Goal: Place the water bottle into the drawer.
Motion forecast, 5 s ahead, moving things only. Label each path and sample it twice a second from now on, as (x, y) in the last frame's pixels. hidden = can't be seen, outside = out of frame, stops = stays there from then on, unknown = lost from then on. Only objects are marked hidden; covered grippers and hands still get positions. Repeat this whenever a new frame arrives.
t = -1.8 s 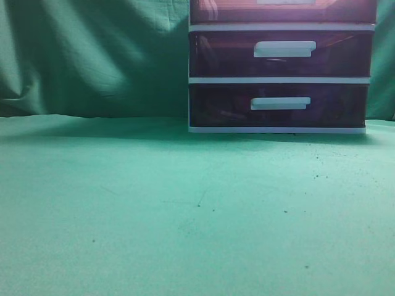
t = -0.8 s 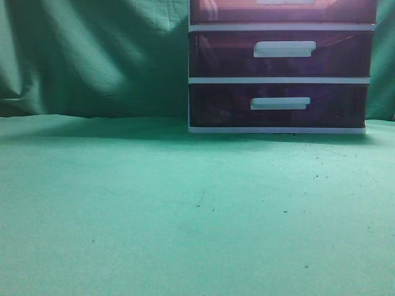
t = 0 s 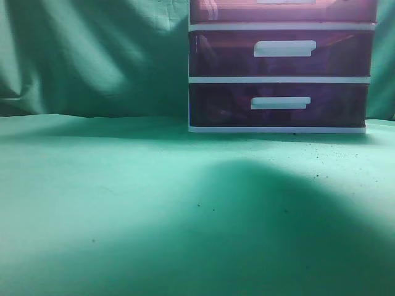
translucent purple drawer: (283, 7) (283, 7) (284, 7) (288, 5) (290, 4) stops

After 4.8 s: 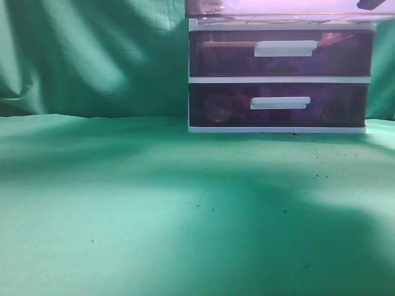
translucent purple drawer: (291, 4) (291, 4) (291, 4) (290, 5) (284, 6) (281, 8) stops
clear plastic water bottle: (215, 3) (227, 3) (285, 2) (282, 3) (271, 8) (269, 11) stops

